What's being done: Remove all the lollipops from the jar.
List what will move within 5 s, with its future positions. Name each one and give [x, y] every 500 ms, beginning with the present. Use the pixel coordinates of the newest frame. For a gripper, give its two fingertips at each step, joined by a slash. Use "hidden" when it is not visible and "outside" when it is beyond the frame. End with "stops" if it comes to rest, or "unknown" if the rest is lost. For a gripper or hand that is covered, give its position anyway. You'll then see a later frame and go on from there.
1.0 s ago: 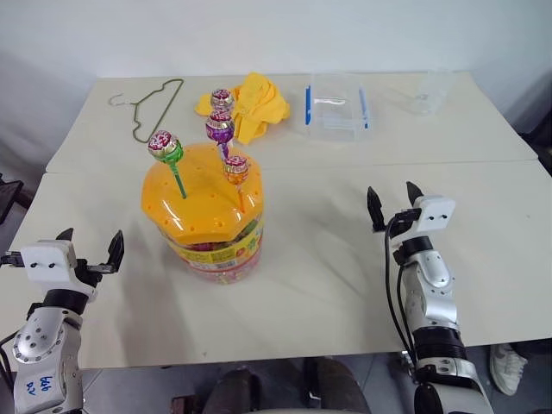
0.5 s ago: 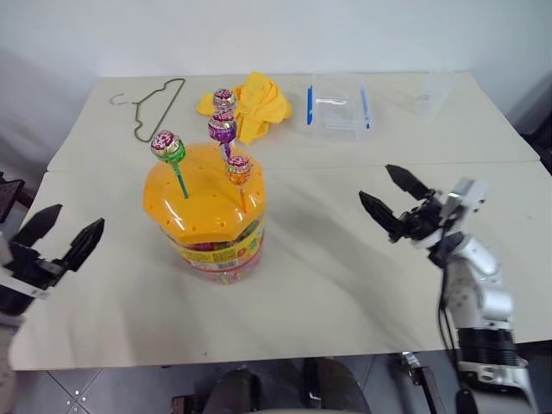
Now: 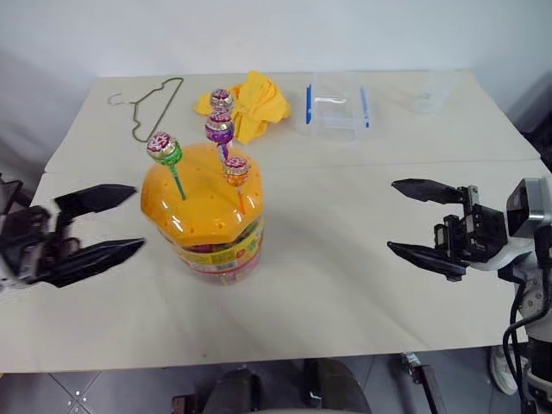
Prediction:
green lollipop: [169, 157] [169, 157] [107, 89] [77, 216] [74, 293] [87, 301] [100, 308] stops
orange lollipop: [238, 178] [238, 178] [238, 178] [238, 178] [237, 178] [234, 179] [231, 180] [307, 197] [399, 226] [394, 234] [392, 236]
pink and white lollipop: [223, 110] [223, 110] [223, 110] [223, 110] [223, 111] [219, 111] [216, 112] [211, 112] [206, 112] [206, 112] [216, 112]
left gripper: [137, 190]/[145, 240] [188, 164]/[193, 204] [145, 110]/[149, 113] [96, 226]/[99, 229] [63, 283]/[67, 288] [82, 249]/[92, 270] [102, 215]/[117, 253] [104, 209]/[120, 256] [96, 211]/[114, 263] [69, 210]/[91, 255] [54, 222]/[74, 263]
right gripper: [387, 243]/[391, 184] [361, 247]/[367, 182] [359, 235]/[370, 173] [349, 248]/[354, 189] [335, 251]/[336, 198] [283, 230]/[284, 199] [231, 209]/[232, 199] [298, 216]/[300, 211] [390, 230]/[392, 222] [358, 208]/[361, 179] [248, 166]/[253, 122]

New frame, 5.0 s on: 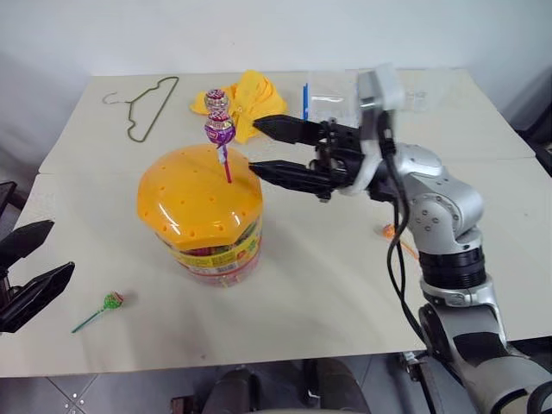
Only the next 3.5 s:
purple lollipop: [222, 140] [243, 103] [308, 91] [361, 168] [404, 229] hidden hidden [411, 232]
pink and white lollipop: [216, 112] [216, 112] [215, 112] [210, 112] [206, 112] [208, 110] [221, 97] [354, 138]
left gripper: [54, 222]/[74, 263] [76, 214]/[98, 262] [95, 215]/[116, 269] [95, 236]/[114, 294] [72, 235]/[92, 290] [49, 208]/[70, 252] [64, 204]/[86, 251] [121, 241]/[130, 301]
right gripper: [248, 166]/[253, 122] [231, 132]/[233, 116] [280, 114]/[283, 104] [343, 175]/[349, 154] [379, 197]/[385, 166] [216, 133]/[226, 106] [201, 118]/[204, 109] [334, 149]/[336, 145]

